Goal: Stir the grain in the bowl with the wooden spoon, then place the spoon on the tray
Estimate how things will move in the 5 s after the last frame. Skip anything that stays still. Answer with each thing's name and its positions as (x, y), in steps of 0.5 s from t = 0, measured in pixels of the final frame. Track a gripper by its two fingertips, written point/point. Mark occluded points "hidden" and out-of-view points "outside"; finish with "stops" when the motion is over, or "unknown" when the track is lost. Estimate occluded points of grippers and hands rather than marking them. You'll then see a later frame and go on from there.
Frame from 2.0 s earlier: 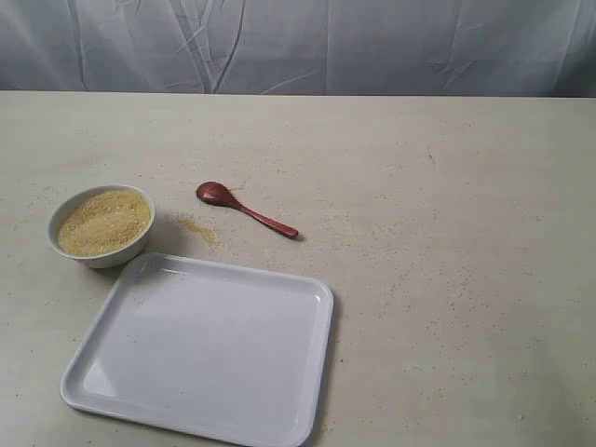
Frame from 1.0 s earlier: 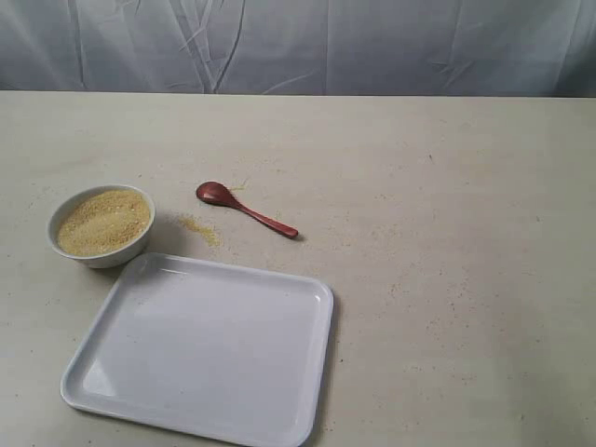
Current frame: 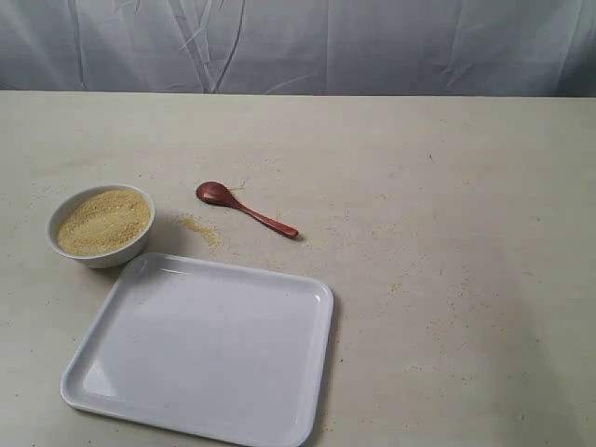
dark red wooden spoon: (242, 208) (242, 208) (242, 208) (242, 208) (243, 208) (245, 208) (248, 208) (242, 206) (171, 188) (113, 179) (116, 200)
robot's right gripper: outside (542, 162)/(542, 162) (294, 181)/(309, 172) (270, 230)/(288, 212) (275, 221)/(279, 217) (275, 212)/(275, 212) (264, 227)/(286, 210) (289, 230)/(298, 223) (258, 196)/(269, 189) (144, 215)/(157, 212) (139, 226)/(150, 223)

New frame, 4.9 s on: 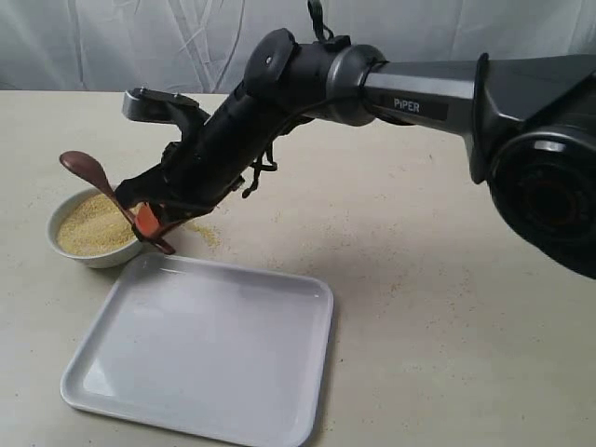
dark red wooden spoon: (113, 197) (130, 212) (127, 211) (125, 223) (125, 223) (125, 223) (125, 222) (125, 216) (121, 195) (109, 173) (112, 172)
robot's right gripper: (139, 231)/(150, 228) (160, 242)/(170, 236) (162, 237)/(170, 227) (156, 237)/(174, 216) (153, 199)/(168, 172) (145, 247)/(144, 199) (170, 242)/(166, 198) (182, 222)/(180, 200) (181, 206)/(180, 200) (157, 194)/(157, 187) (150, 203)/(154, 199)

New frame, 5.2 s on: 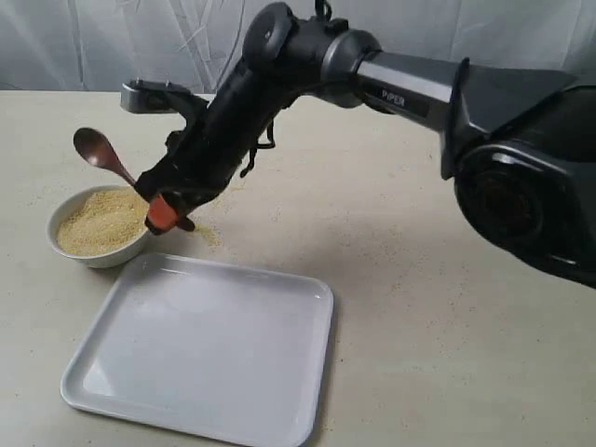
dark red wooden spoon: (128, 176) (126, 208) (135, 223) (133, 222) (137, 218) (140, 208) (132, 202) stops
robot's right gripper: (149, 226)/(153, 224) (135, 255)/(140, 254) (160, 240)/(186, 239) (144, 172)/(149, 171) (144, 281)/(150, 275) (209, 218)/(213, 213) (189, 173)/(196, 169) (153, 97)/(161, 101) (185, 148)/(197, 162) (176, 146)/(197, 176) (171, 174)/(188, 205)

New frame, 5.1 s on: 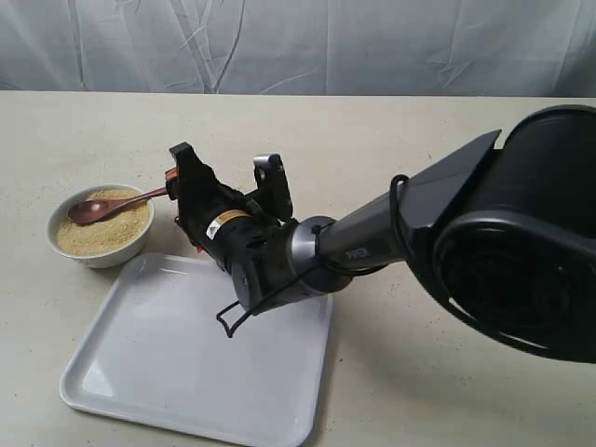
dark red wooden spoon: (132, 202) (135, 201) (130, 196) (128, 186) (128, 174) (120, 164) (96, 164) (94, 167) (116, 154) (105, 145) (90, 138)
robot's right gripper: (176, 173)/(190, 204) (198, 179)/(200, 184) (194, 165)/(196, 170) (168, 147)/(172, 151) (134, 82)/(142, 82) (113, 136)/(121, 134) (85, 84)/(94, 82) (79, 149)/(87, 146) (105, 87)/(114, 86) (116, 134)/(124, 133) (88, 101)/(97, 99)

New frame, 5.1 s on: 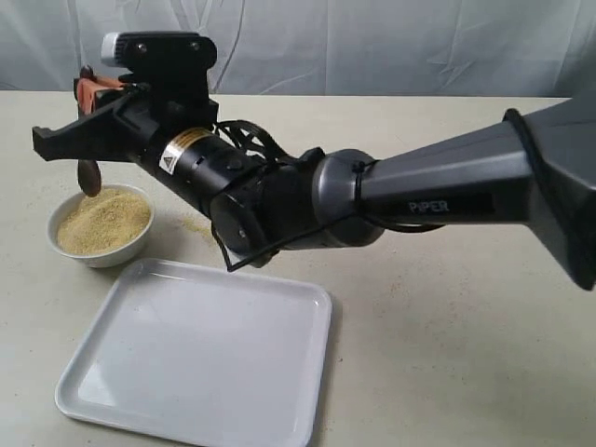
dark red wooden spoon: (88, 137) (97, 153) (106, 168) (118, 174) (137, 138) (210, 141) (234, 241) (219, 329) (217, 340) (227, 341) (228, 342)
robot's right gripper: (83, 86)/(92, 84) (101, 141)/(108, 139) (104, 132)/(112, 130) (101, 133)/(109, 132) (115, 71)/(124, 72) (204, 83)/(210, 88) (251, 154)/(256, 156) (203, 248)/(208, 250) (201, 259)/(218, 266) (217, 266)/(246, 272) (248, 255)/(279, 246)

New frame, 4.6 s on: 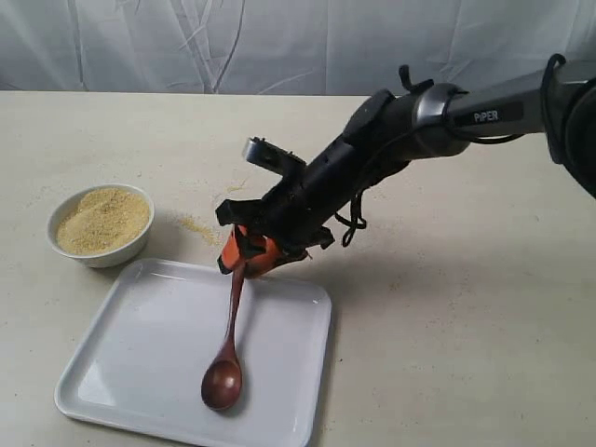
robot's right gripper: (218, 268)/(248, 272) (255, 234)/(286, 227) (403, 154)/(404, 154) (551, 133)/(552, 133) outside outside outside outside outside outside outside

